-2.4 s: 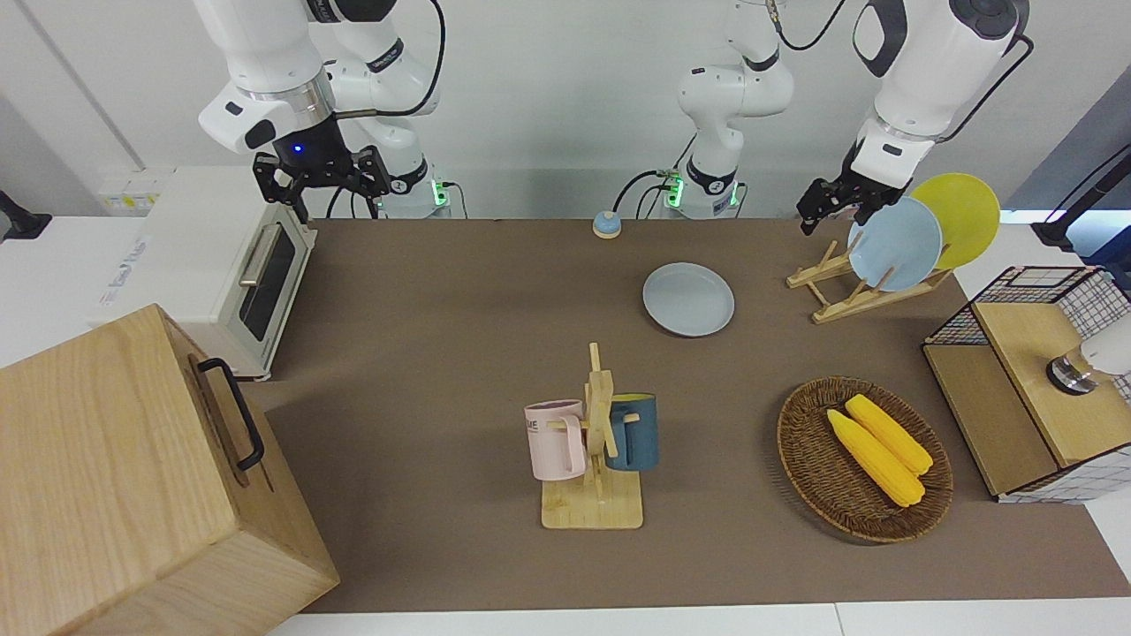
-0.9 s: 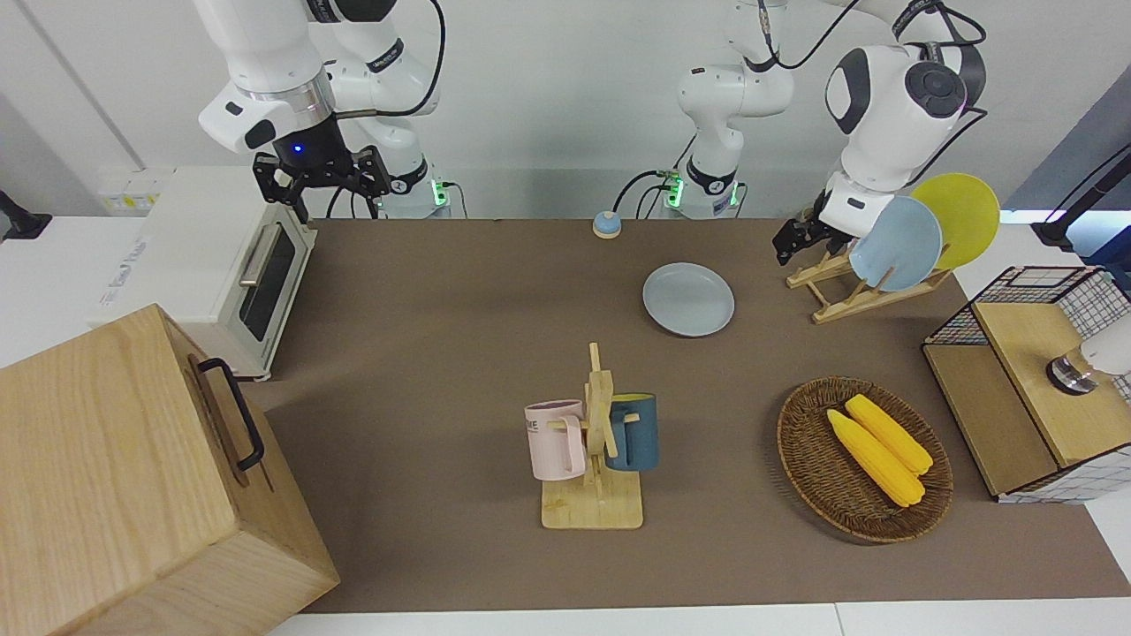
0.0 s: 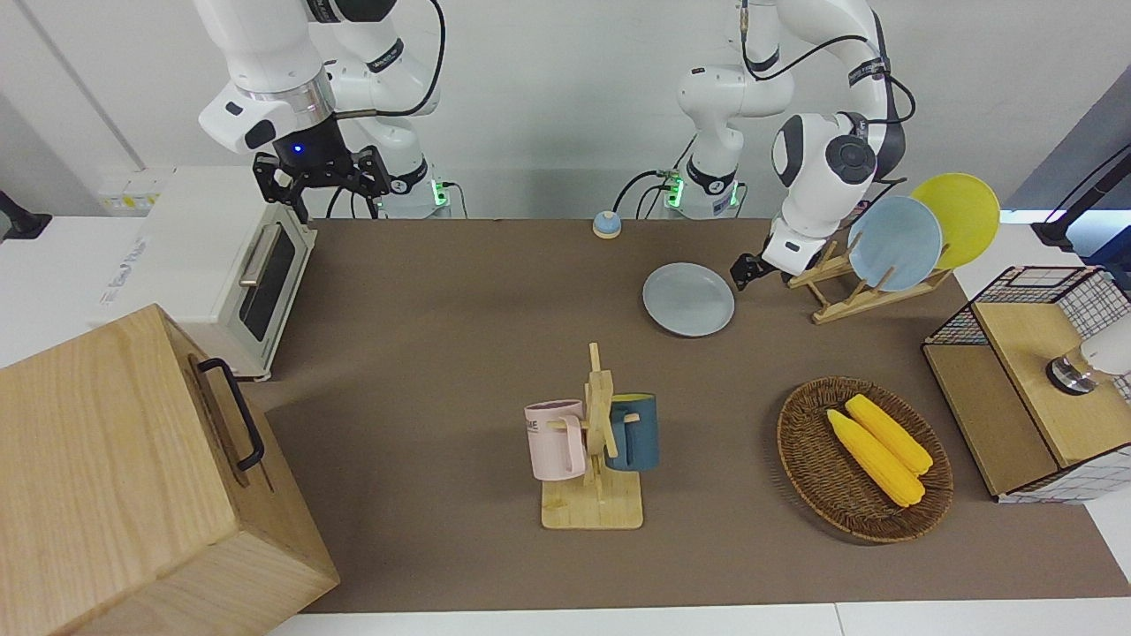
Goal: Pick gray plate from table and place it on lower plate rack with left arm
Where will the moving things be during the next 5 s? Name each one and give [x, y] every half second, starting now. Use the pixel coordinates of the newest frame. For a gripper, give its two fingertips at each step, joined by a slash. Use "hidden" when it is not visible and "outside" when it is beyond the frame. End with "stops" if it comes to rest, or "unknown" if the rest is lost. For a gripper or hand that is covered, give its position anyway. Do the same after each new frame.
gray plate: [687, 299] [687, 299] [687, 299] [687, 299] [687, 299] [691, 301] [700, 300] [712, 297] [723, 294] [747, 289] [778, 281]
right gripper: [739, 290]/[767, 283] [715, 299]/[724, 295] [711, 299]/[717, 301] [712, 296]/[716, 299] [712, 295]/[716, 299] [715, 293]/[718, 296] [725, 287]/[728, 291] [738, 280]/[741, 285] [751, 274]/[755, 279] [773, 263]/[777, 270] [797, 252]/[802, 258]

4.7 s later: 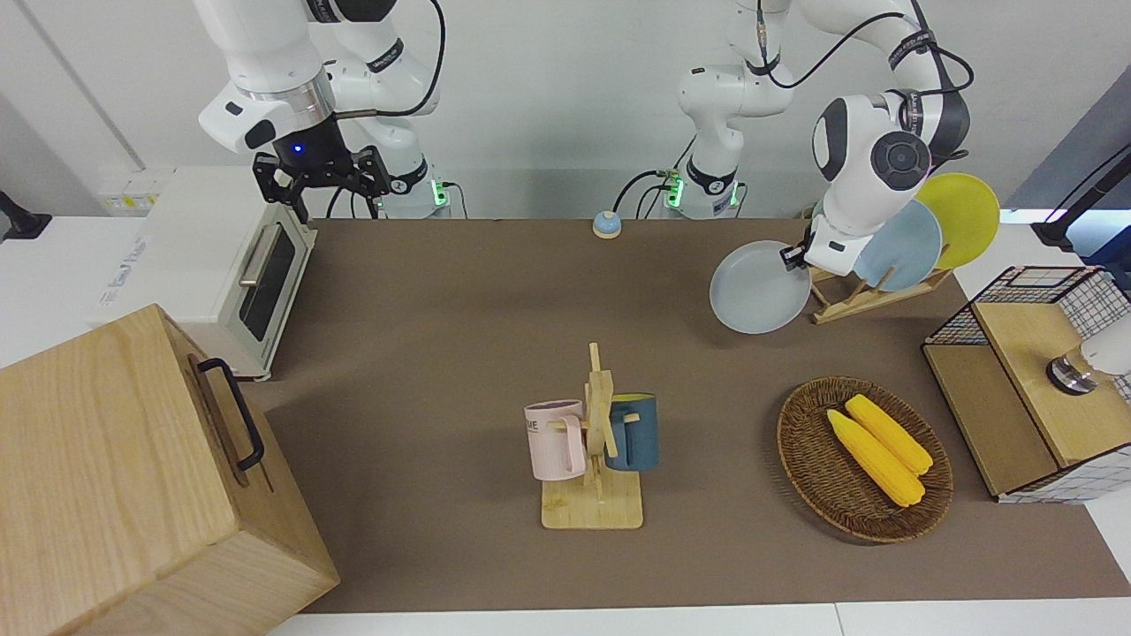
gray plate: [760, 286] [797, 270] [835, 250] [856, 248] [860, 256] [851, 260] [841, 265] stops
right gripper: [785, 258]/[788, 265] [810, 243]/[816, 248] [836, 225]/[843, 229] [854, 219]/[861, 223] [859, 225]/[866, 228] [857, 228]/[864, 232] [849, 231]/[858, 235] [840, 231]/[865, 234] [825, 230]/[859, 227] [809, 229]/[852, 220] [795, 228]/[846, 214]

